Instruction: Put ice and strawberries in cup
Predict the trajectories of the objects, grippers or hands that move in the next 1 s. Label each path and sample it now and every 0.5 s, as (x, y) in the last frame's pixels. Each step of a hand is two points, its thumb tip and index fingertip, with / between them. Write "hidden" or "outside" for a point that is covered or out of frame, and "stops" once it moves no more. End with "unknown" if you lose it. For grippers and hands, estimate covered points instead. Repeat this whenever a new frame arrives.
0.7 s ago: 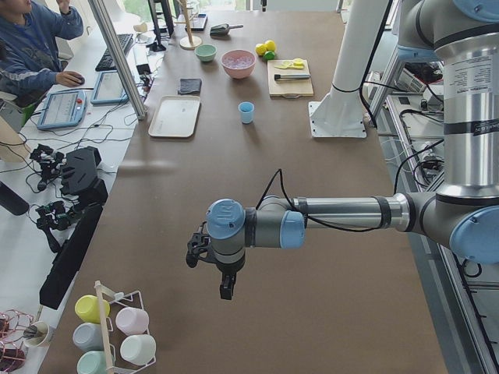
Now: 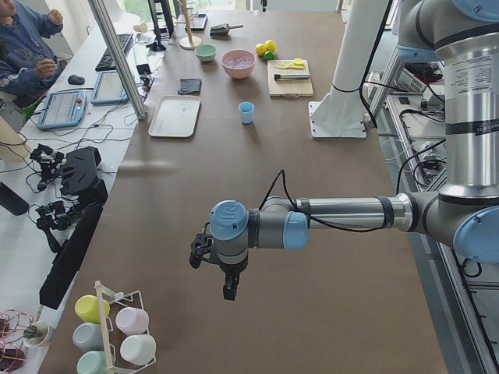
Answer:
hand on the left: (51, 62)/(56, 65) (35, 86)/(43, 93) (35, 97)/(40, 101)
hand on the right: (55, 12)/(58, 14) (63, 48)/(67, 51) (54, 56)/(57, 60)

